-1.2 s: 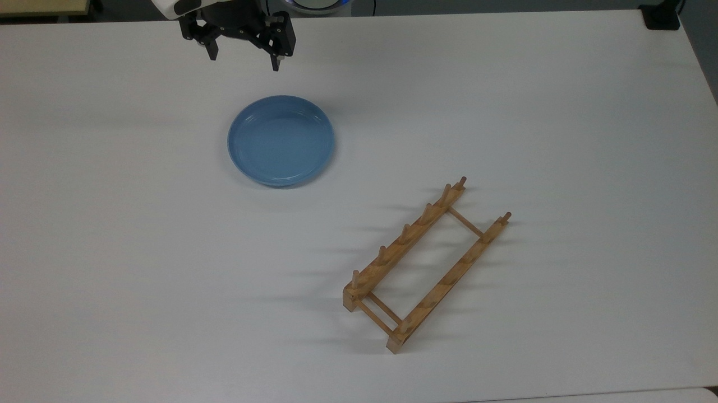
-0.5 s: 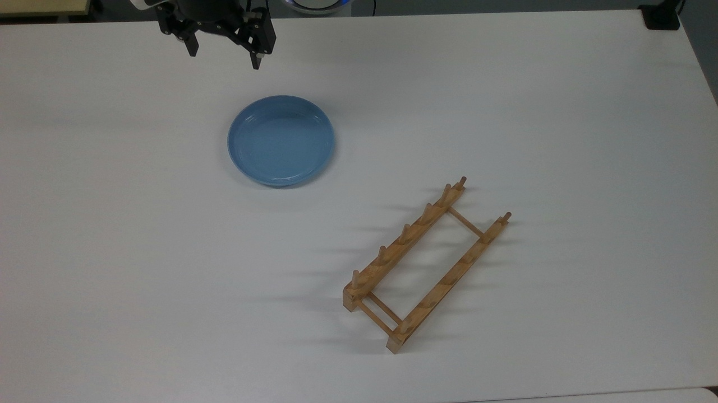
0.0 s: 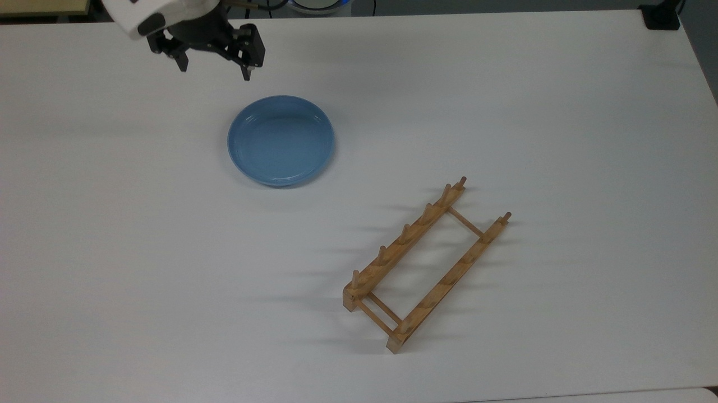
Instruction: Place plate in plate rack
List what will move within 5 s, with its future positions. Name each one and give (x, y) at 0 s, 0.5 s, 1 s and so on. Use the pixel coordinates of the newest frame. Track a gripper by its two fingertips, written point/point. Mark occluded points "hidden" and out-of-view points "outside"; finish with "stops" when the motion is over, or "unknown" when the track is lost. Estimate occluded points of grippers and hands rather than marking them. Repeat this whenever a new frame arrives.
blue plate: (280, 141) (280, 141) (280, 141) (280, 141) (284, 146) (292, 156) (290, 154) (281, 148) (270, 146) (290, 160) (329, 176)
gripper: (189, 69)/(246, 77) (184, 118)/(237, 116) (197, 153)/(245, 145) (210, 167)/(248, 160) (238, 171)/(250, 168) (241, 170)/(247, 168) (237, 168)/(243, 166) (229, 157)/(232, 156) (203, 133)/(207, 132) (218, 155)/(222, 154) (266, 142)/(271, 143)

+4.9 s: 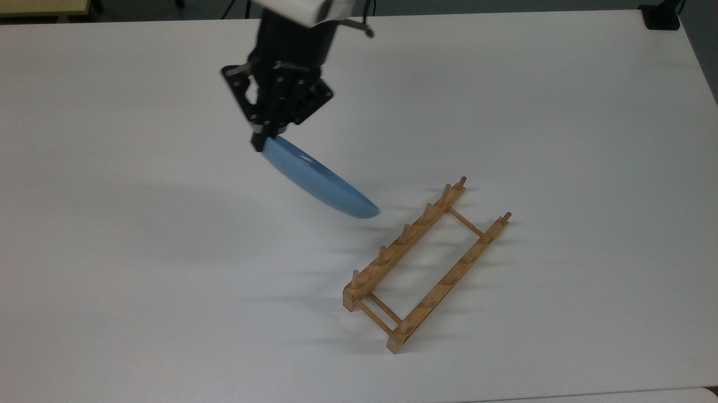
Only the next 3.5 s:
blue plate: (321, 176) (394, 179) (426, 201) (447, 221) (452, 227) (446, 233) stops
gripper: (255, 145)/(260, 145) (345, 139)/(349, 140) (376, 166)/(380, 167) (410, 189)/(413, 190) (422, 199)/(426, 200) (417, 188)/(452, 205) (449, 156)/(512, 169) (369, 85)/(431, 89)

